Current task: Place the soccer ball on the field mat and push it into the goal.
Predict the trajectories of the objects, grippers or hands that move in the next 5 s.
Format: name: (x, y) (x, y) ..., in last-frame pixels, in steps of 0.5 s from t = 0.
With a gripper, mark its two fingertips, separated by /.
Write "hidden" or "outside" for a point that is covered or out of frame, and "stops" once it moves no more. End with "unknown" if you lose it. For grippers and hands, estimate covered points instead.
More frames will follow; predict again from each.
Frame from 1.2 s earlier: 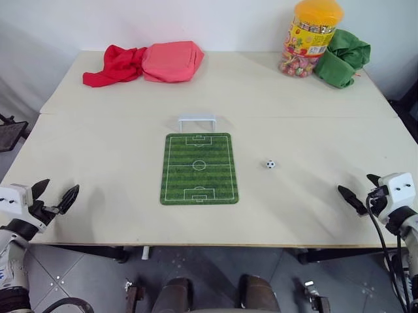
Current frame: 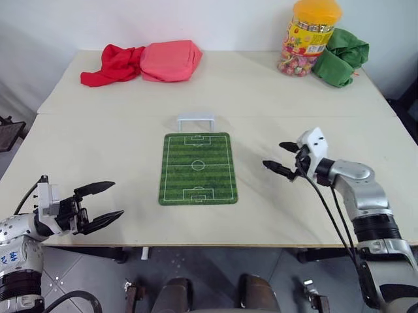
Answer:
small soccer ball: hidden (265, 163) (247, 166) (209, 187) (198, 191) (187, 195) (187, 193) (186, 191) (186, 190) (184, 181) (187, 152)
left gripper: (116, 183)/(124, 211) (110, 184)/(120, 212) (111, 184)/(122, 211) (119, 187)/(129, 212) (114, 190)/(125, 216) (109, 194)/(121, 220) (109, 191)/(121, 217) (110, 188)/(122, 215) (112, 186)/(123, 212) (113, 184)/(123, 210) (104, 177)/(117, 200)
right gripper: (263, 162)/(279, 144) (256, 166)/(265, 154) (239, 170)/(242, 162) (204, 193)/(202, 182) (193, 197)/(192, 187) (182, 202)/(181, 192) (180, 203)/(179, 185) (179, 202)/(178, 185) (179, 200)/(178, 191) (178, 191)/(178, 188) (217, 185)/(216, 181)

